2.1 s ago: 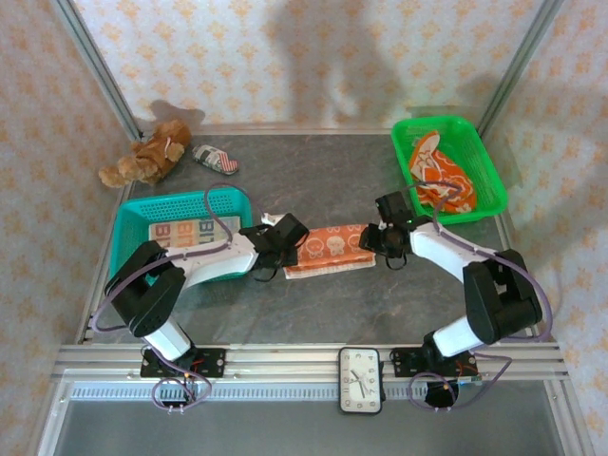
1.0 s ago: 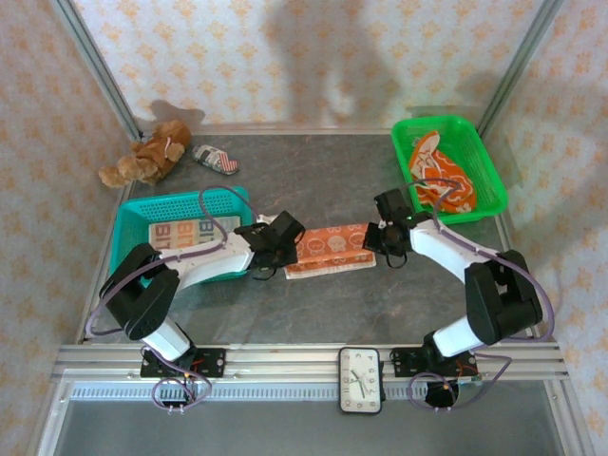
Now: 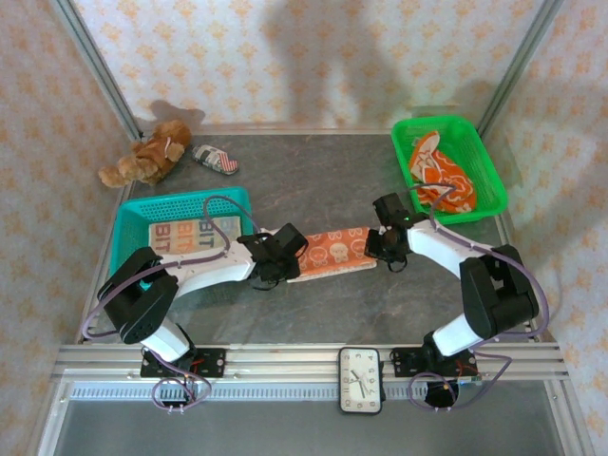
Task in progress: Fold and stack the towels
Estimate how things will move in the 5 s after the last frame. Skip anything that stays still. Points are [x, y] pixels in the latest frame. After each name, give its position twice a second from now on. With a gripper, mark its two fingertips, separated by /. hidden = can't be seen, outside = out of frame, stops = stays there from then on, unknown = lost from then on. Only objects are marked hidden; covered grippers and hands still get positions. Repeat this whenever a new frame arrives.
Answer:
pale orange bunny towel: [330, 255] [331, 255] [330, 254] [324, 250] [287, 232] [245, 215] [236, 216] [227, 220] [211, 226] [194, 237] [193, 237]
robot's left gripper: [282, 272]/[292, 269] [281, 264]/[292, 261] [282, 265]/[294, 262] [286, 256]/[286, 256] [263, 214]/[263, 214] [226, 194]/[226, 194] [189, 209]/[189, 209] [177, 214]/[177, 214] [171, 214]/[171, 214] [170, 212]/[170, 212] [161, 210]/[180, 216]
robot's right gripper: [370, 253]/[378, 255] [368, 242]/[381, 245] [368, 240]/[382, 244] [365, 236]/[388, 244] [359, 231]/[389, 242] [353, 231]/[383, 242] [350, 229]/[380, 239] stops

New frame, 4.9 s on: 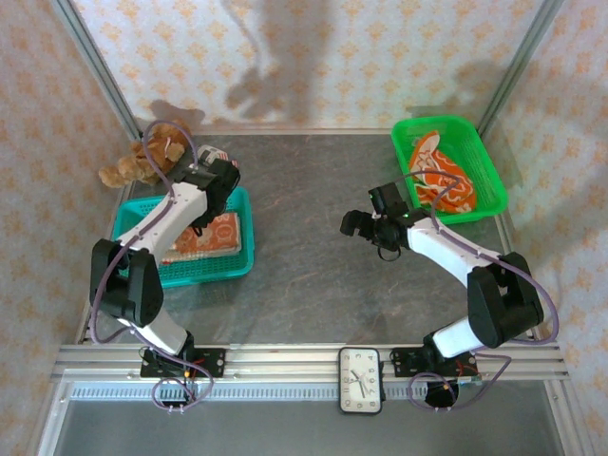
bright orange lion towel: [440, 177] [440, 177] [439, 177] [439, 177] [440, 159] [443, 129] [405, 151] [368, 173] [345, 184] [343, 179] [343, 177]
robot's left gripper: [164, 211]/[177, 216] [164, 205]/[189, 212] [179, 204]/[219, 201] [186, 208]/[224, 205] [182, 209]/[221, 205] [192, 207]/[230, 203] [201, 199]/[238, 195] [202, 195]/[239, 191] [202, 196]/[239, 191] [249, 202]/[268, 200] [296, 206]/[305, 205]
robot's right gripper: [347, 228]/[377, 238] [349, 221]/[379, 231] [389, 167]/[419, 184] [431, 170]/[450, 186] [432, 189]/[432, 190] [442, 123]/[443, 123] [396, 138]/[397, 138] [355, 161]/[355, 161] [347, 133]/[353, 134] [349, 157]/[367, 161] [370, 181]/[389, 187]

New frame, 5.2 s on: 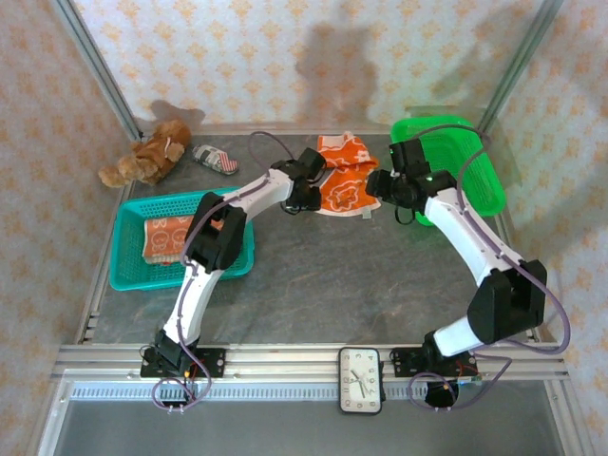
bright orange lion towel: [344, 177] [343, 177] [336, 180] [316, 193] [315, 194] [315, 193] [318, 188] [314, 166] [305, 147] [313, 158] [322, 175]
robot's left gripper: [303, 206]/[313, 205] [299, 202]/[311, 202] [296, 206]/[296, 206] [274, 223]/[274, 223] [274, 223]/[274, 223] [274, 223]/[274, 223] [275, 216]/[275, 216] [271, 117]/[271, 117] [258, 80]/[258, 80] [267, 105]/[267, 105] [258, 124]/[258, 124]
robot's right gripper: [374, 186]/[393, 192] [375, 193]/[395, 200] [368, 197]/[386, 203] [351, 221]/[363, 224] [337, 220]/[349, 222] [341, 223]/[350, 225] [347, 217]/[347, 217] [356, 130]/[356, 130] [365, 83]/[365, 83] [369, 93]/[370, 94] [399, 114]/[399, 114]

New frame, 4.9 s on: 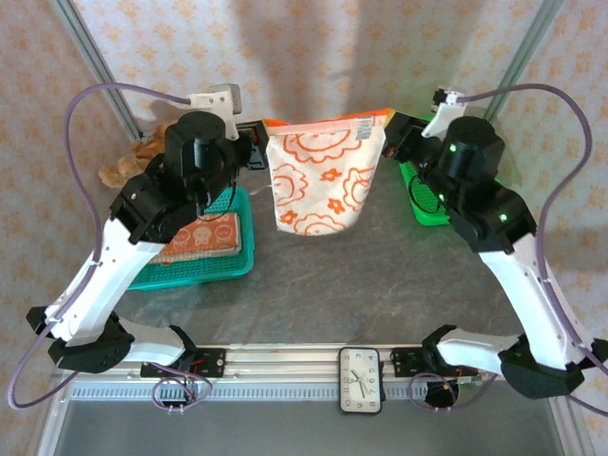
bright orange lion towel: [324, 171] [316, 193] [312, 188] [311, 189] [312, 196] [312, 200] [313, 201] [316, 204] stops
robot's left gripper: [259, 123]/[259, 123] [265, 110]/[265, 110] [272, 124]/[272, 124] [271, 156]/[271, 156] [269, 176]/[269, 176] [270, 196]/[270, 196] [273, 214]/[273, 214] [278, 216]/[278, 216] [277, 202]/[277, 202] [277, 220]/[277, 220] [274, 236]/[288, 234]
robot's right gripper: [393, 114]/[393, 114] [383, 111]/[384, 111] [358, 121]/[358, 121] [352, 155]/[352, 155] [353, 179]/[353, 179] [352, 196]/[352, 196] [355, 215]/[355, 215] [358, 215]/[358, 215] [359, 198]/[360, 198] [361, 206]/[361, 207] [357, 219]/[369, 223]

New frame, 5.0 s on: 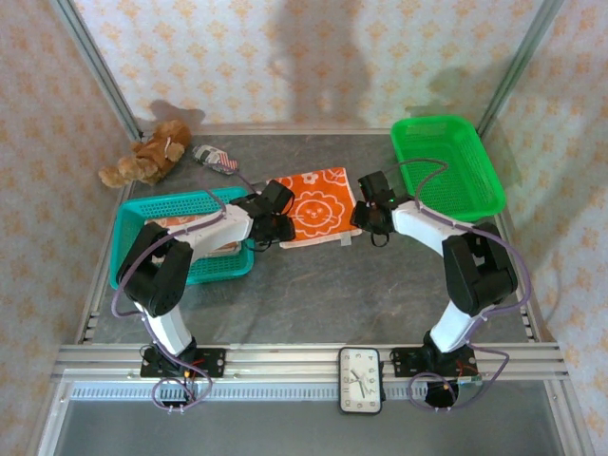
bright orange lion towel: [316, 207] [316, 207] [318, 211] [321, 229] [322, 239] [322, 239] [323, 237] [323, 237] [323, 237] [323, 237] [324, 232]
robot's left gripper: [274, 236]/[288, 234] [282, 212]/[289, 210] [286, 219]/[290, 218] [287, 244]/[293, 244] [281, 204]/[281, 204] [280, 209]/[280, 209] [269, 204]/[281, 202] [273, 198]/[283, 197] [279, 202]/[280, 202] [281, 202]/[281, 202] [280, 187]/[280, 187]
robot's right gripper: [357, 219]/[369, 223] [348, 207]/[355, 208] [352, 223]/[354, 223] [360, 249]/[363, 250] [358, 204]/[358, 204] [359, 203]/[359, 203] [357, 200]/[365, 202] [357, 195]/[366, 198] [360, 200]/[361, 201] [358, 199]/[358, 199] [361, 176]/[361, 176]

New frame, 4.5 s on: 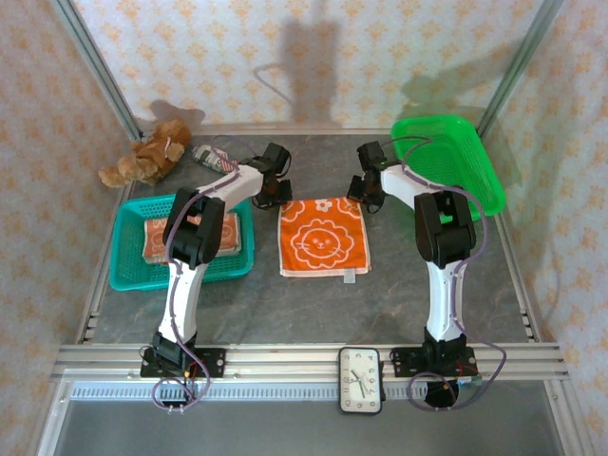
robot's left gripper: [281, 202]/[281, 202] [280, 186]/[280, 186] [281, 200]/[281, 200] [285, 215]/[285, 215] [285, 221]/[285, 221] [282, 239]/[293, 238] [283, 237]/[295, 236] [285, 249]/[292, 248] [289, 247]/[289, 247] [288, 240]/[288, 240] [282, 259]/[293, 256]
robot's right gripper: [358, 199]/[358, 199] [361, 175]/[361, 175] [367, 191]/[368, 191] [373, 207]/[373, 207] [374, 215]/[374, 215] [368, 232]/[379, 236] [368, 228]/[381, 232] [366, 237]/[378, 241] [373, 239]/[373, 240] [376, 235]/[376, 235] [372, 243]/[381, 246]

